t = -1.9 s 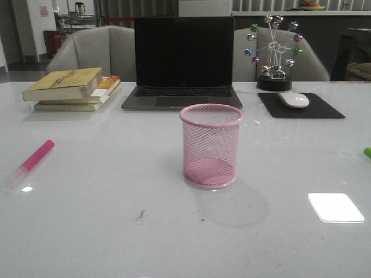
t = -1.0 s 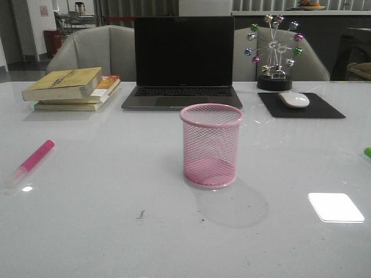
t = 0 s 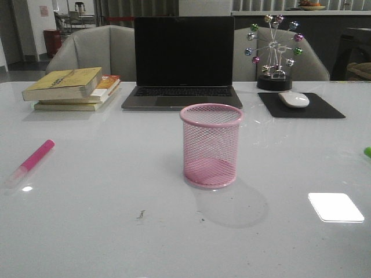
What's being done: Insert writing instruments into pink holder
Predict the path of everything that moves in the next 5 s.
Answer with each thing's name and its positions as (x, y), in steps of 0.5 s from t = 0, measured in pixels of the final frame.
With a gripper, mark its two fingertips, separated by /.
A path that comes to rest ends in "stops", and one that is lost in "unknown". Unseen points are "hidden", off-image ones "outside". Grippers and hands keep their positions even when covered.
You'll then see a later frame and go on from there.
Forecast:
green highlighter pen: (369, 153) (369, 153) (369, 153) (369, 153) (370, 152) (356, 99) (295, 9) (217, 38) (208, 106) (207, 127) (206, 133)
robot's right gripper: outside outside outside outside outside (358, 106)/outside outside (204, 15)/(222, 14) (195, 95)/(212, 92) (197, 68)/(227, 64) (298, 52)/(331, 43)

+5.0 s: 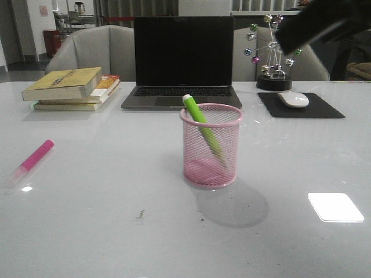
pink highlighter pen: (30, 163) (30, 163) (30, 163) (30, 163) (27, 164) (30, 143) (88, 80) (160, 56) (216, 76) (228, 119) (214, 127)
robot's left gripper: outside outside outside/(21, 110) (23, 148)/(55, 151) (34, 154)/(56, 157) (38, 154)/(49, 155) (89, 53)/(100, 53) (201, 4)/(216, 3) (242, 53)/(256, 55) (242, 82)/(268, 86) (240, 25)/(272, 29)
robot's right gripper: (291, 49)/(324, 41) (366, 101)/outside stops

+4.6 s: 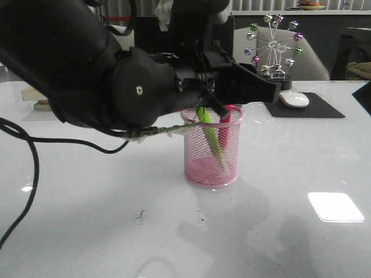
pink highlighter pen: (225, 125) (210, 128) stops
robot's left gripper: (242, 81)/(269, 86) (228, 13)/(261, 16) (40, 25)/(63, 30) outside outside outside outside outside outside stops
robot's right gripper: (367, 102)/outside (367, 102)/outside (367, 102)/outside (366, 101)/outside outside outside outside outside outside outside outside

